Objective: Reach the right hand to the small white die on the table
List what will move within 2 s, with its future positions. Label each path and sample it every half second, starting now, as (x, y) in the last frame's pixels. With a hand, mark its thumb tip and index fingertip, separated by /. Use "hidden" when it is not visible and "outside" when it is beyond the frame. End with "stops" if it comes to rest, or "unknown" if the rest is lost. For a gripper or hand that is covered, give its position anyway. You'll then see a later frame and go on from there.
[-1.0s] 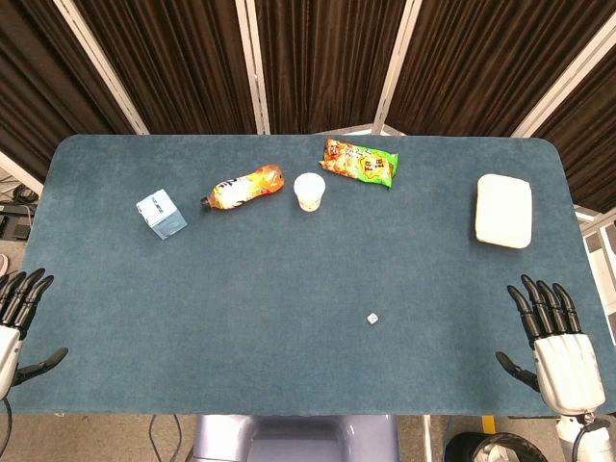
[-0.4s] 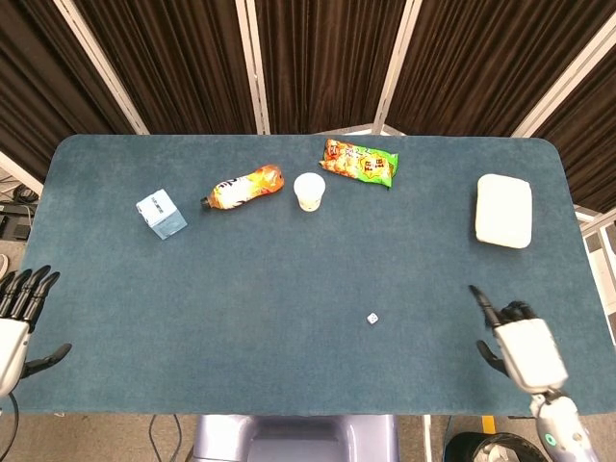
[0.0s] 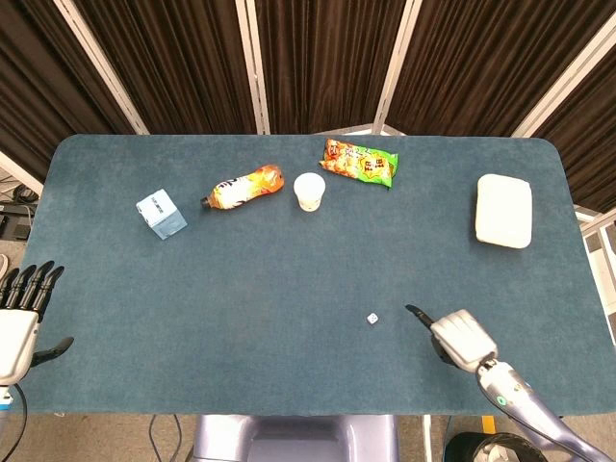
right robot hand: (433, 340)/(406, 307) (404, 346)/(377, 319) (399, 346)/(372, 320) (399, 346)/(374, 320) (403, 351)/(378, 325)

